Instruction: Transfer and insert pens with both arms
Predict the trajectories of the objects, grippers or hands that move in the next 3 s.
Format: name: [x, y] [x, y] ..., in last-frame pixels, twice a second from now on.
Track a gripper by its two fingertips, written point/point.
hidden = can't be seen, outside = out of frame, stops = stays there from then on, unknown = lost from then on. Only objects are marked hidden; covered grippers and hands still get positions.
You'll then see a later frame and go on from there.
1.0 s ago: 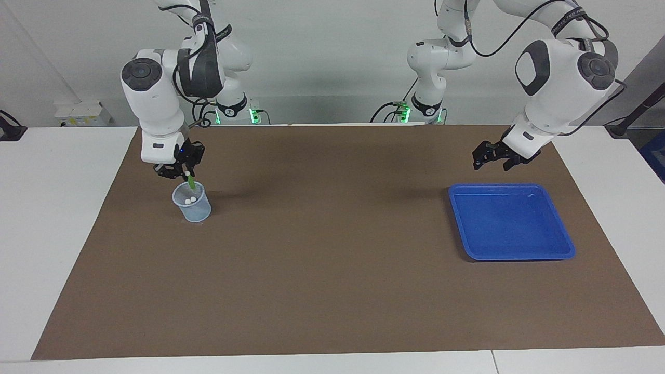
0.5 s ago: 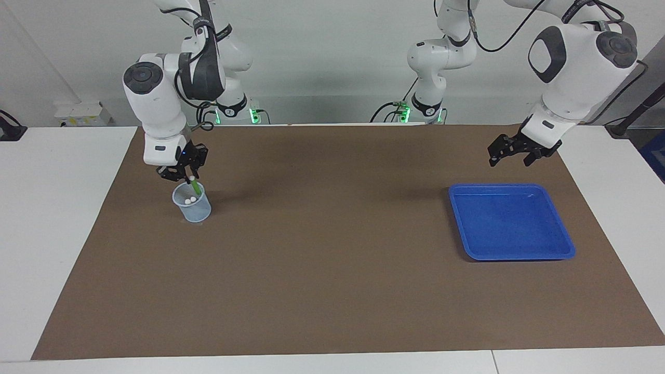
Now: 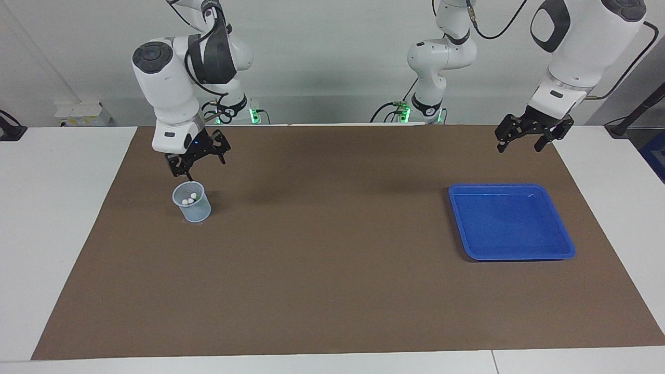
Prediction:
robot's right gripper: [192, 180]/[221, 164] [186, 175]/[218, 161] [195, 172]/[228, 158] [186, 173]/[220, 161] [179, 172]/[214, 160] [175, 163]/[212, 154] [163, 163]/[201, 156]

